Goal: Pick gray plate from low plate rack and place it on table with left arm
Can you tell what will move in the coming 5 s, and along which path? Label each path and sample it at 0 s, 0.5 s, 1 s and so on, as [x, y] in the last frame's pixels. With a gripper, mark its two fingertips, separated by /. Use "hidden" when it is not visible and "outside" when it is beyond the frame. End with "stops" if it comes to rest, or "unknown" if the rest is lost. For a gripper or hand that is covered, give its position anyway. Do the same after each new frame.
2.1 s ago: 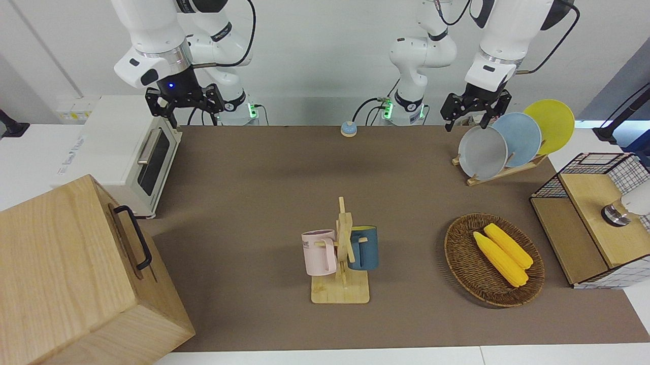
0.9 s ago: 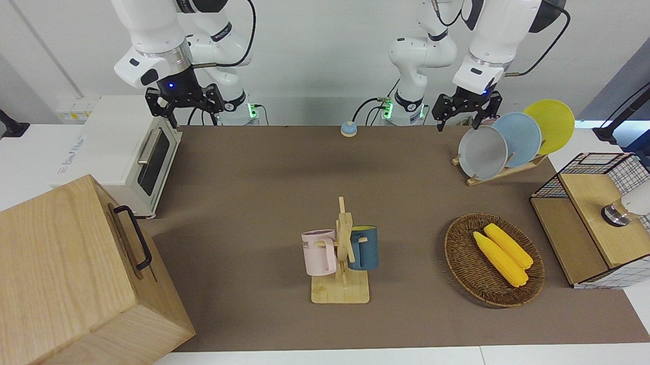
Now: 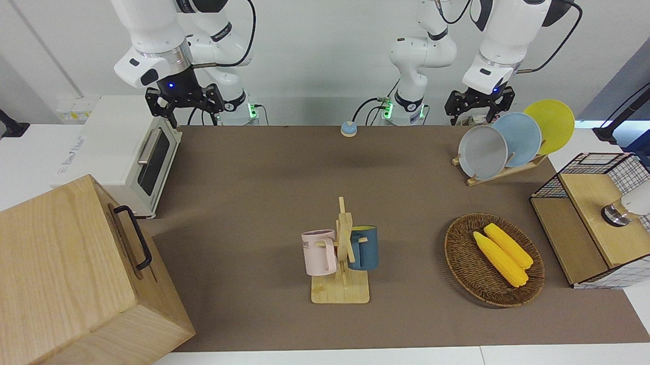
gray plate: [482, 152] [482, 152] [482, 152] [482, 152] [482, 152] [482, 152] [482, 152] [482, 152] [483, 148] [492, 133] [500, 114]
right gripper: [453, 126]/[487, 123] [468, 119]/[503, 116] [488, 120]/[521, 116] [491, 128]/[523, 125] [485, 140]/[516, 137] [483, 145]/[511, 142] [483, 147]/[509, 143] [487, 148]/[505, 142] [495, 145]/[501, 140] [504, 128]/[510, 124] [513, 108]/[518, 104]

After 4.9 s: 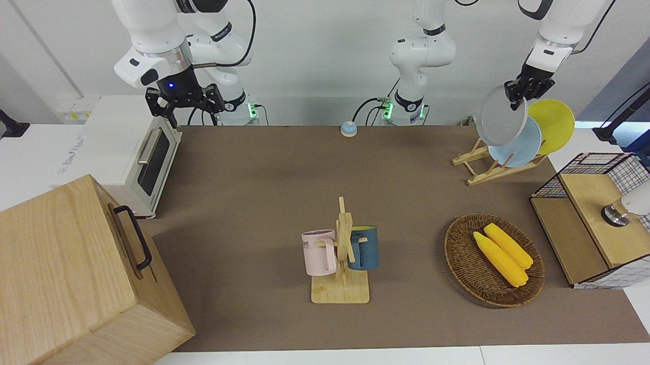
gray plate: [501, 116] [496, 110] [475, 107] [453, 109] [437, 117] [429, 129] [426, 136] [419, 146] [417, 151] [416, 155] [415, 159]
right gripper: [513, 109]/[519, 105] [508, 104]/[513, 100] [490, 102]/[493, 97] [467, 106]/[470, 101] [451, 116]/[453, 110] [442, 128]/[444, 123] [439, 135]/[441, 130] [431, 144]/[433, 139] [429, 148]/[431, 143] [427, 151]/[430, 146] [426, 154]/[429, 149]

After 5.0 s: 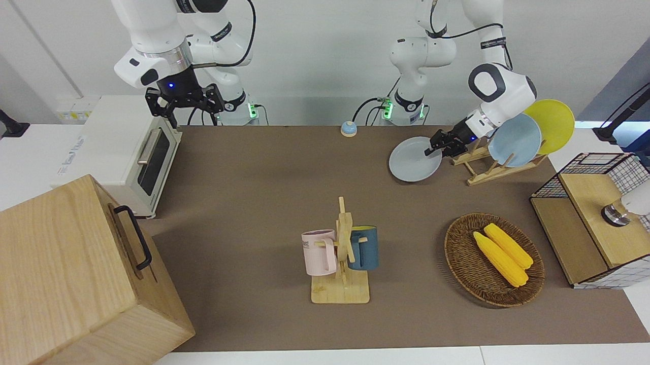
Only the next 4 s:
right gripper: [426, 154]/[429, 149] [433, 152]/[445, 153] [441, 150]/[461, 158] [470, 124]/[497, 128] [487, 109]/[518, 108] [489, 106]/[522, 103] [486, 111]/[520, 107] [475, 125]/[509, 122] [471, 134]/[505, 132]

